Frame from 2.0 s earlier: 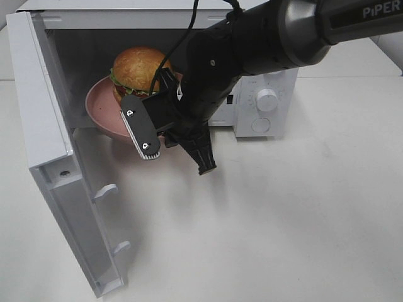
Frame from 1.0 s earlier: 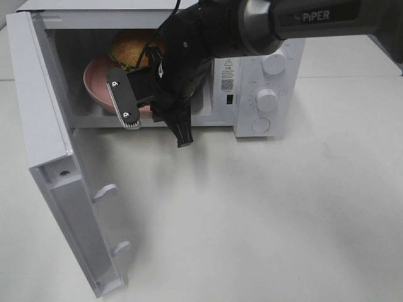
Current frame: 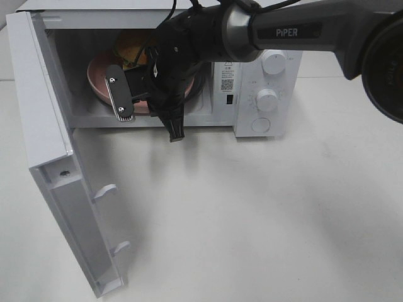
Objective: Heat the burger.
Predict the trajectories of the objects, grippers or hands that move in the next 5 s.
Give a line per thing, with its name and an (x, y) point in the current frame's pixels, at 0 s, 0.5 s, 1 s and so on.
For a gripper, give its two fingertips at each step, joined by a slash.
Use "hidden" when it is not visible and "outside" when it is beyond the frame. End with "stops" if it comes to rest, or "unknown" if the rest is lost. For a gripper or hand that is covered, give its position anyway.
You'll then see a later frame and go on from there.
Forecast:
right gripper: (149, 101)/(152, 113) (146, 94)/(149, 106) (145, 94)/(148, 105) (145, 93)/(148, 105) (144, 93)/(147, 104) (144, 79)/(148, 108) (154, 87)/(157, 120) (171, 96)/(174, 126) (206, 99)/(199, 136) (244, 102)/(225, 146) (320, 120)/(281, 174)

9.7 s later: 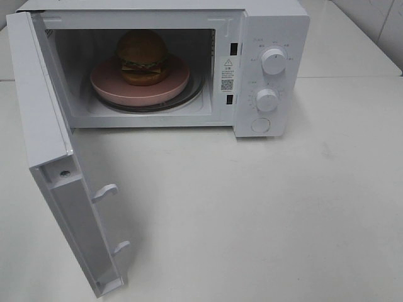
white microwave door: (58, 147) (58, 147) (58, 147) (58, 147) (58, 147) (86, 139) (119, 114) (132, 92) (134, 82) (134, 79) (134, 77)
left gripper: outside outside outside outside (11, 111)/(13, 118) (45, 108)/(46, 116) (103, 97)/(105, 104) (151, 82)/(154, 88) (186, 58)/(189, 63) (204, 50)/(208, 55) (215, 47)/(219, 51)

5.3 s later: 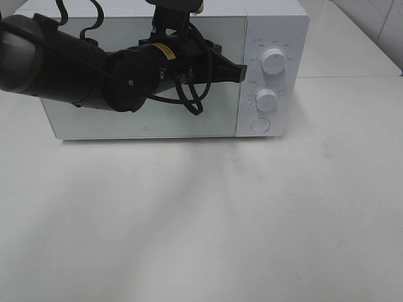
left gripper: (216, 46)/(220, 50) (220, 47)/(225, 51) (231, 155)/(237, 156) (176, 185)/(183, 185) (110, 155)/(116, 153) outside outside outside outside outside outside

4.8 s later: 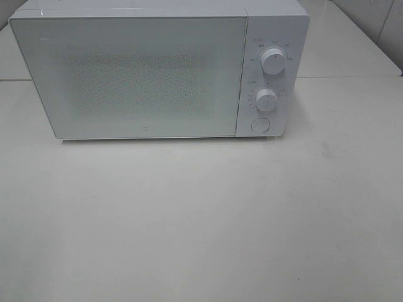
right gripper: outside outside outside outside outside outside (368, 33)/(394, 26) (319, 74)/(361, 79) (264, 94)/(311, 97) (256, 96)/(302, 98) (248, 98)/(294, 100)

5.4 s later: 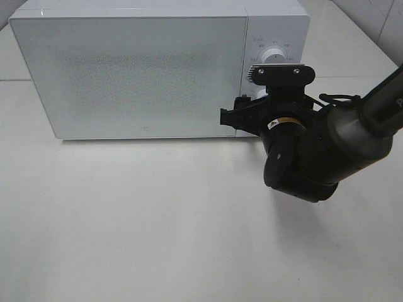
right gripper: (242, 99)/(286, 101) (241, 98)/(286, 100) (240, 97)/(285, 98) (240, 96)/(283, 98) (253, 96)/(277, 98) (256, 93)/(276, 101) (260, 90)/(273, 106) (266, 88)/(265, 110) (272, 88)/(260, 109) stops

